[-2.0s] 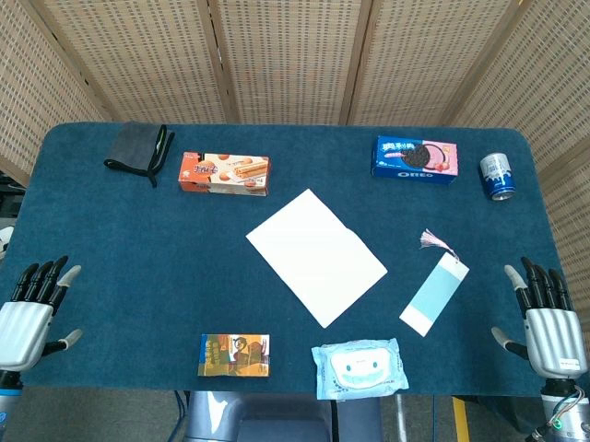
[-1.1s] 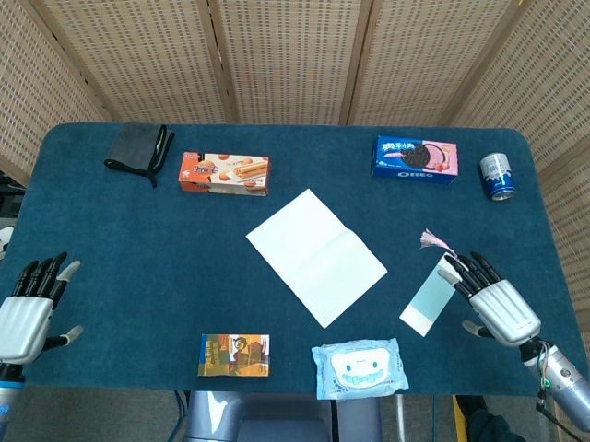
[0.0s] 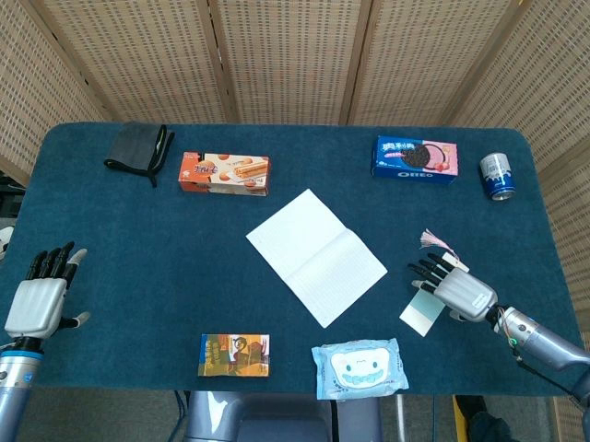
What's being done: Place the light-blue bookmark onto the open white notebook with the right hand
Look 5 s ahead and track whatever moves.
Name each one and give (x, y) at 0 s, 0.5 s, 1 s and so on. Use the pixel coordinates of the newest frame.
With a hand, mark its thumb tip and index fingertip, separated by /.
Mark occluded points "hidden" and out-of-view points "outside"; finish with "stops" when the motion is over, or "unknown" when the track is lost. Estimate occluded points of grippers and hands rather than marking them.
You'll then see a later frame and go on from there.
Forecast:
light-blue bookmark with pink tassel: (434, 294) (434, 294) (434, 294) (434, 294) (439, 290) (418, 238) (369, 209) (328, 217) (317, 233) (312, 234) (309, 235)
left robot hand: (88, 313)/(86, 250) (89, 314)/(88, 250) (88, 314)/(85, 252) (88, 315)/(85, 252) (87, 316)/(84, 252) (87, 314)/(83, 250) (80, 310)/(76, 246) (74, 307)/(65, 243) stops
right robot hand: (450, 313)/(412, 283) (451, 310)/(413, 282) (447, 309)/(412, 284) (440, 305)/(413, 288) (441, 302)/(418, 286) (424, 251)/(397, 235) (366, 219)/(341, 204) (323, 226)/(301, 212) (311, 239)/(289, 226) (305, 241)/(283, 224) (302, 244)/(277, 219)

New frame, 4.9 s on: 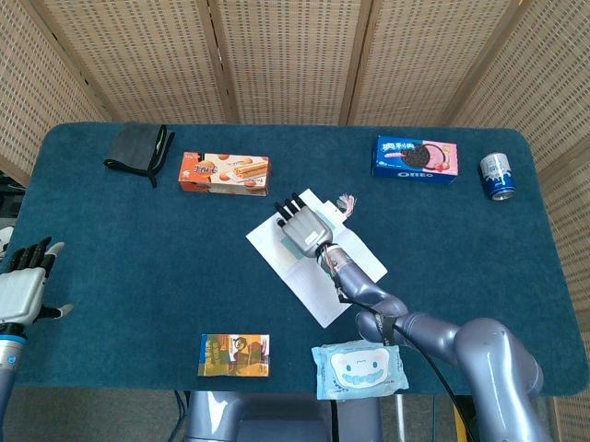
right robot hand: (301, 244)/(277, 222) (304, 243)/(273, 207) (315, 257)/(286, 222) (320, 264)/(294, 230) (319, 268)/(295, 234) (315, 269)/(291, 234) (321, 267)/(301, 229) (321, 270)/(301, 231) (318, 273)/(296, 235) (320, 275)/(296, 237) (322, 276)/(296, 240)

